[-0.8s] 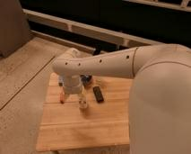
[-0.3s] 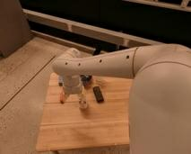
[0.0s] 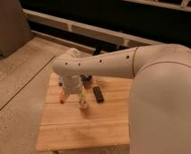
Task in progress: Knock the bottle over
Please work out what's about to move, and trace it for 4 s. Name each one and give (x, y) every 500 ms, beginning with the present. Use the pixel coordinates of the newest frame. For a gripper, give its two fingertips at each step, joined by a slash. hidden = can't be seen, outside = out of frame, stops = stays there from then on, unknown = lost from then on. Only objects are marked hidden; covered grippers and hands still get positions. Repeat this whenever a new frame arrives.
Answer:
small white bottle: (83, 101) (83, 101) (83, 101) (83, 101) (83, 101) (83, 100) (87, 98) (91, 96) (94, 94)
robot's right gripper: (67, 101)/(85, 99) (67, 101)/(85, 99) (67, 101)/(85, 99) (69, 101)/(82, 100) (75, 100)/(77, 100) (80, 101)/(82, 101) (81, 93)/(83, 93) (77, 80)/(79, 80) (71, 81)/(84, 78)

